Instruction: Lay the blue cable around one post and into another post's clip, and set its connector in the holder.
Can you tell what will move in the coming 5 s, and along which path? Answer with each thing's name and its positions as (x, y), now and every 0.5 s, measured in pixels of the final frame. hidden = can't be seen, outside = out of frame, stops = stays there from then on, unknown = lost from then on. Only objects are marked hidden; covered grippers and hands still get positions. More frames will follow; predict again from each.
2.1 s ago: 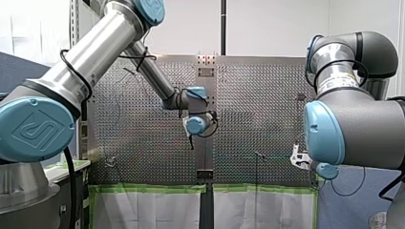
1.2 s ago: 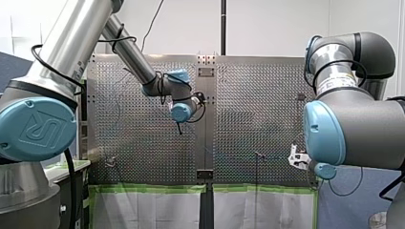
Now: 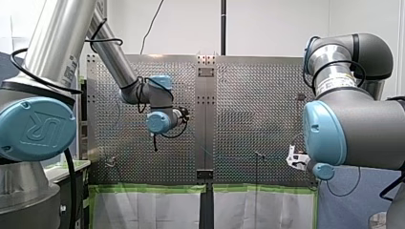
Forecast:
blue cable: (177, 117) (177, 118) (177, 119) (177, 119) (177, 119) (178, 119) (179, 119) (180, 119) (183, 116) (186, 113) (187, 116)
robot's left gripper: (186, 114) (181, 121) (170, 128) (163, 134) stops
robot's right gripper: (302, 157) (301, 158) (300, 158) (299, 158) (299, 158) (303, 153) (296, 141) (284, 129) (277, 116) (279, 101) (281, 84)

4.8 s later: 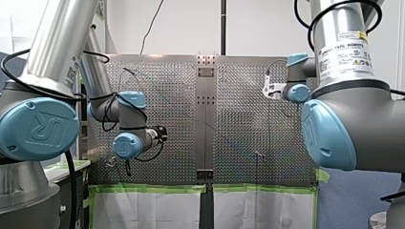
robot's right gripper: (279, 90) (286, 85) (294, 93) (302, 96) stops

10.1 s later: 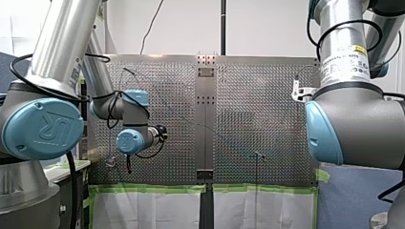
robot's left gripper: (165, 133) (165, 133) (165, 133) (164, 133) (164, 133) (164, 133) (164, 133) (165, 133) (165, 134) (161, 133) (155, 133)
robot's right gripper: (301, 97) (302, 97) (302, 97) (302, 96) (305, 97) (310, 97) (320, 102) (324, 94) (309, 84) (296, 92) (283, 103)

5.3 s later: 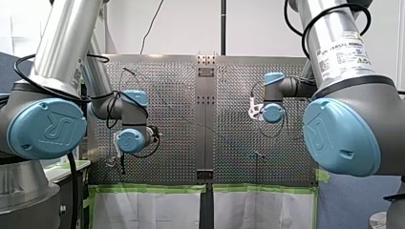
robot's right gripper: (275, 110) (254, 125) (234, 126) (224, 131) (213, 135) (218, 136) (212, 136) stops

